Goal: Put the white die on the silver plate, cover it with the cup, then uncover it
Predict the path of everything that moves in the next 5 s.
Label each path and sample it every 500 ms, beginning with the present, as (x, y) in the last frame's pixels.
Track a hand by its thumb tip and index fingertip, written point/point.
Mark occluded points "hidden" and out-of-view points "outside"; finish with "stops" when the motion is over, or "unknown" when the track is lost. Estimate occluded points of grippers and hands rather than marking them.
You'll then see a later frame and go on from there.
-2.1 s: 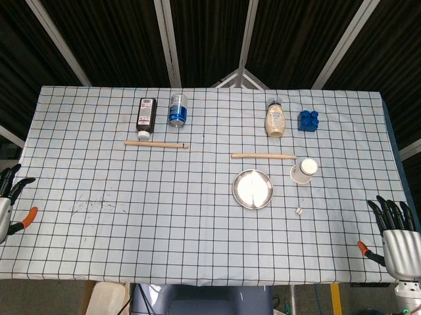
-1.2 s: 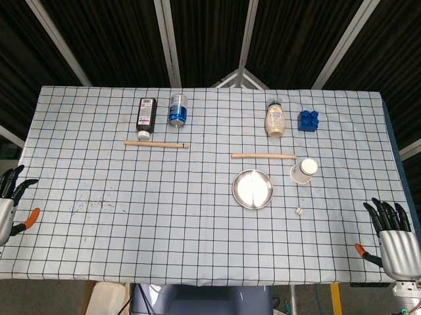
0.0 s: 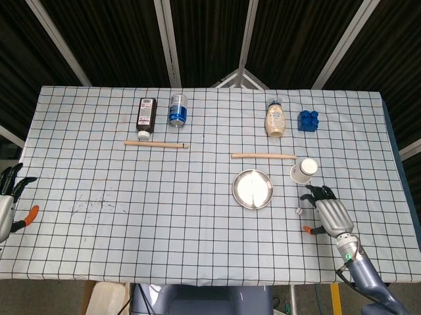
small white die: (299, 211) (299, 211) (299, 211) (299, 211) (299, 211) (299, 211) (299, 211) (299, 211) (304, 209) (294, 208) (278, 197)
right robot hand: (304, 228)/(300, 198) (299, 224)/(297, 203) (296, 218)/(295, 203) (299, 217)/(298, 205) (297, 216)/(297, 205) (297, 215)/(297, 206) (299, 215)/(299, 207) (299, 215)/(300, 208) (304, 213)/(305, 206) (295, 211)/(296, 204) (278, 201)/(279, 194)

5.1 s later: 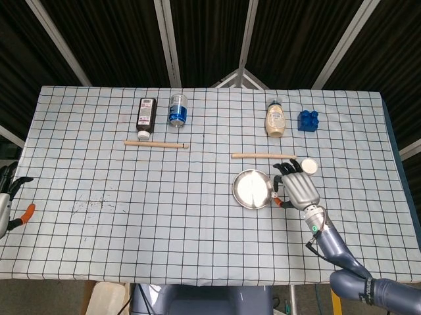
small white die: (274, 195) (262, 192) (254, 191) (250, 190) (248, 187) stops
right robot hand: (275, 198)/(276, 192) (263, 195)/(264, 189) (255, 194)/(255, 188) (251, 193)/(251, 187) (251, 193)/(248, 181) (262, 187)/(256, 155) (282, 180)/(277, 140) (300, 179)/(297, 144) (302, 179)/(300, 153) (306, 176)/(305, 158) (303, 177)/(302, 158)

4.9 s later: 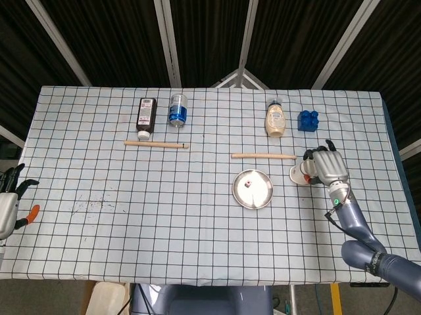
white paper cup: (303, 172) (286, 174) (264, 177) (255, 181) (253, 184) (254, 189) (255, 197) (254, 192) (260, 188) (263, 192) (264, 187)
round silver plate: (253, 189) (253, 189) (253, 189) (253, 189) (253, 189) (254, 189) (257, 188) (257, 188) (259, 187) (261, 189) (262, 189)
right robot hand: (305, 177)/(305, 159) (288, 179)/(285, 161) (267, 183)/(262, 165) (258, 187)/(254, 169) (257, 190)/(252, 172) (258, 196)/(253, 178) (258, 204)/(252, 186) (257, 197)/(251, 180) (263, 194)/(258, 177) (266, 198)/(261, 181) (267, 194)/(262, 177)

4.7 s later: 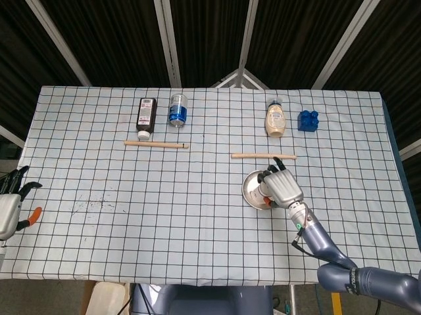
white paper cup: (262, 192) (265, 183) (269, 194) (266, 192) (270, 188) (274, 193) (267, 190) (277, 183) (295, 170) (309, 164) (316, 166)
round silver plate: (262, 190) (262, 189) (268, 191) (269, 192) (271, 192) stops
right robot hand: (265, 199)/(260, 182) (268, 190)/(263, 174) (272, 201)/(267, 185) (268, 199)/(262, 183) (270, 195)/(266, 179) (276, 201)/(272, 185) (269, 197)/(265, 182) (278, 191)/(274, 175) (294, 177)/(292, 161) (308, 171)/(306, 154) (314, 176)/(313, 149)

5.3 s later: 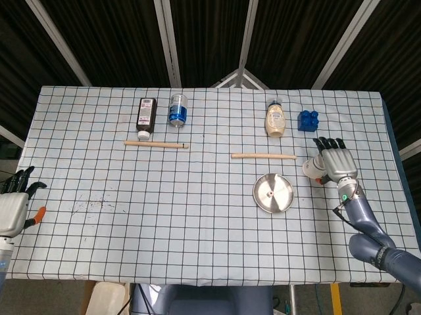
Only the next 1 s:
left robot hand: (45, 207)/(47, 186) (42, 206)/(42, 180) (39, 204)/(37, 173)
right robot hand: (316, 180)/(314, 139) (329, 204)/(330, 162) (341, 229)/(346, 186)

